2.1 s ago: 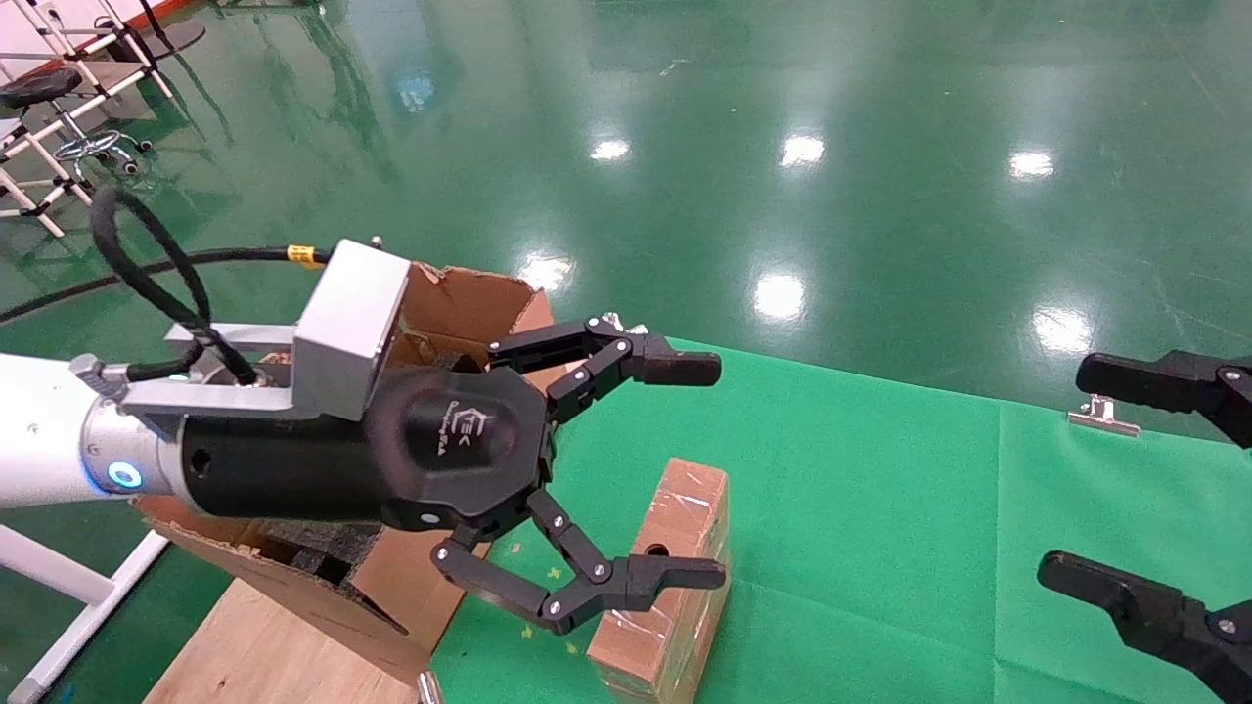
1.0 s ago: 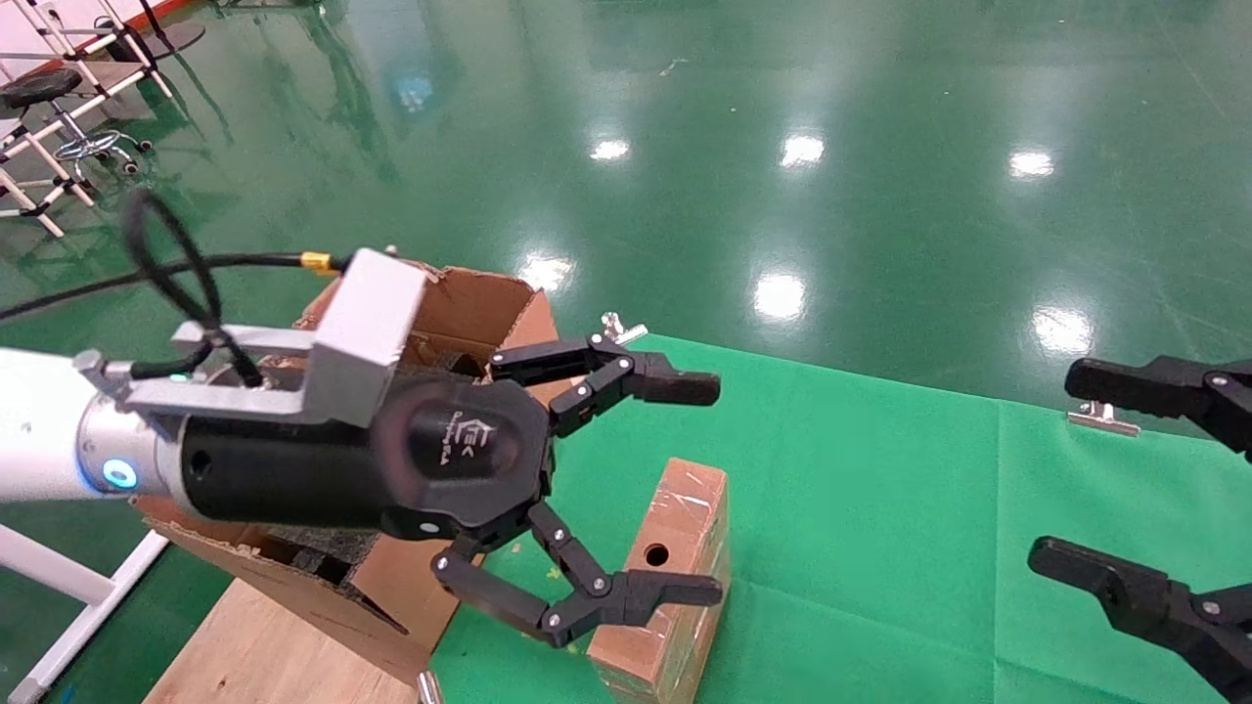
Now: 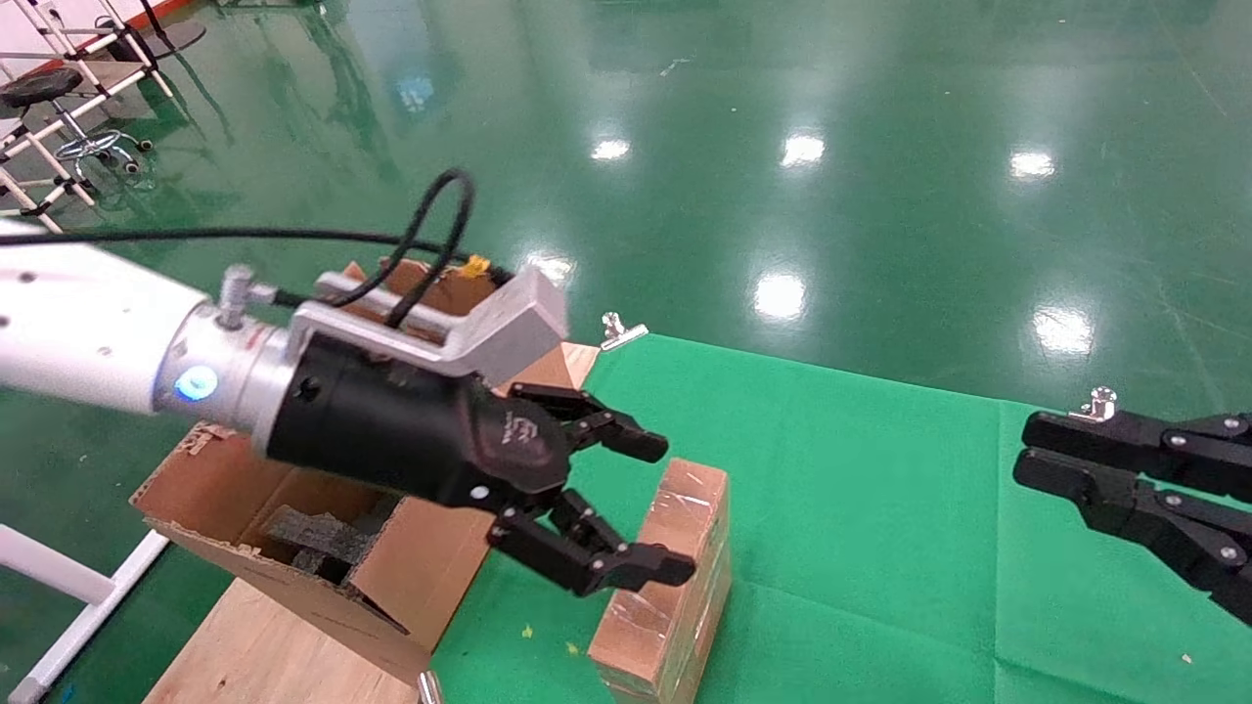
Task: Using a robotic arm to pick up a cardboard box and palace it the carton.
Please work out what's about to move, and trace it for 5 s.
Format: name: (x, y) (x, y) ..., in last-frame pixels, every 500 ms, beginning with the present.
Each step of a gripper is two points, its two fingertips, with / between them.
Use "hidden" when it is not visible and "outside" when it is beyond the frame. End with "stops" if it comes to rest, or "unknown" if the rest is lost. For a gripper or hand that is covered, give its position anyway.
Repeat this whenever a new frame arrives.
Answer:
small taped cardboard box: (665, 587) (665, 587) (665, 587) (665, 587) (665, 587) (665, 587) (665, 588) (665, 595) (675, 560) (571, 323) (452, 222)
robot's left gripper: (682, 573)/(668, 468) (685, 546)/(651, 464) (696, 553)/(653, 479) (706, 566)/(646, 505) (714, 604)/(650, 539) (715, 619)/(652, 552) (714, 615)/(655, 551) (707, 608)/(666, 564) (702, 559)/(684, 540) (607, 276)/(593, 267) (360, 205)/(347, 198)
robot's right gripper: (1224, 529)/(1234, 481) (1224, 509)/(1227, 498) (1224, 508)/(1227, 498) (1224, 508)/(1227, 498) (1224, 508)/(1227, 498) (1224, 516)/(1230, 490) (1231, 554)/(1249, 463) outside outside stops

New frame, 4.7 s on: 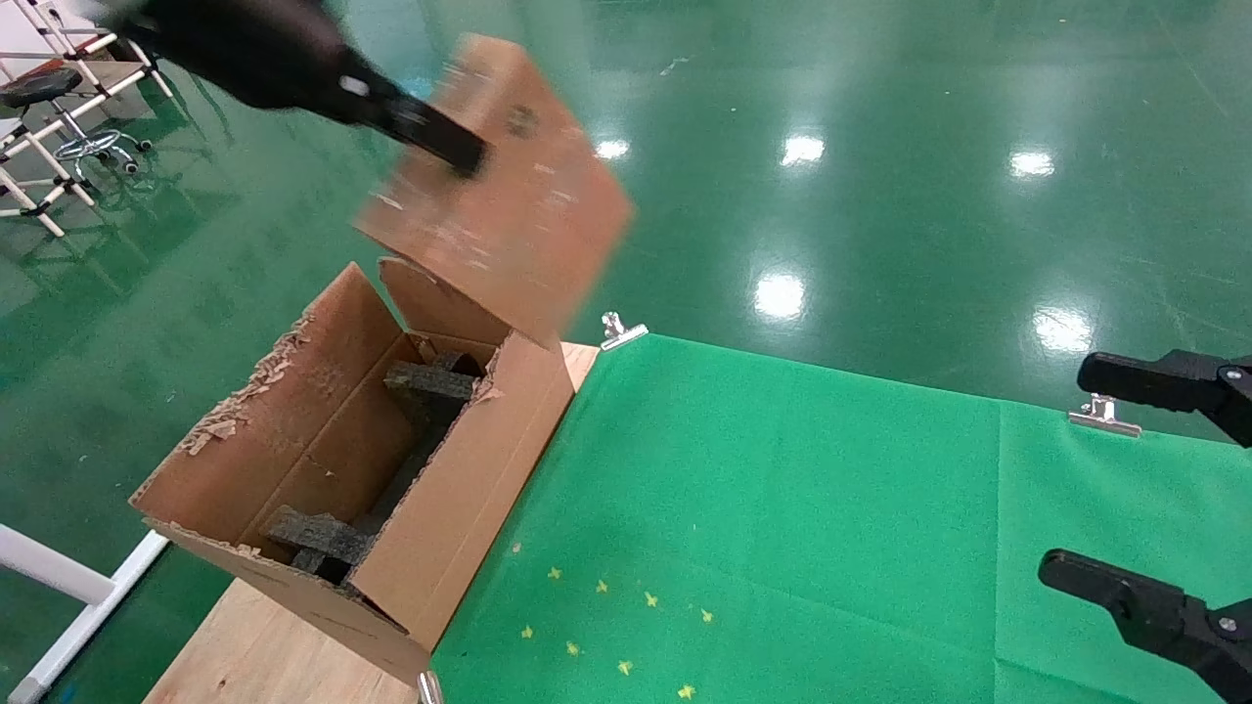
small taped cardboard box: (497, 192) (421, 243) (346, 294) (282, 346) (284, 398) (293, 432) (303, 445) (315, 451) (327, 459) (338, 465) (342, 467)
robot's left gripper: (501, 195)/(487, 187) (303, 250)/(289, 244) (254, 304)/(241, 299) (279, 318)/(268, 313) (279, 372)/(268, 368) (285, 402)/(274, 397) (287, 423)/(276, 419) (305, 432)/(295, 428) (324, 446)/(315, 442) (342, 461)/(333, 458) (345, 465)/(336, 462)

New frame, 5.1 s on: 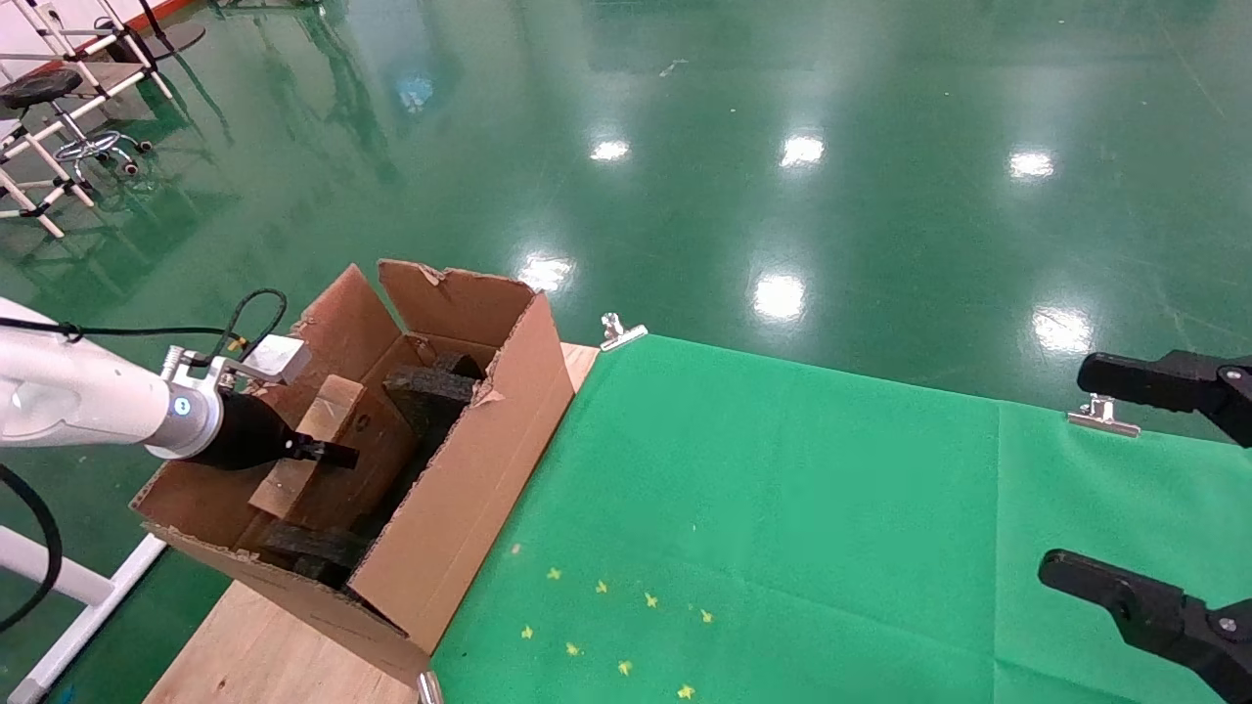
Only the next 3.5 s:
small taped cardboard box: (342, 467) (359, 482) (376, 496) (393, 510) stops
robot's left gripper: (345, 465)/(334, 461) (342, 458)/(318, 450) (349, 437)/(305, 422) (374, 354)/(320, 343) (455, 248)/(410, 250) (491, 249)/(449, 247) (579, 294)/(544, 268) (648, 353)/(624, 294)

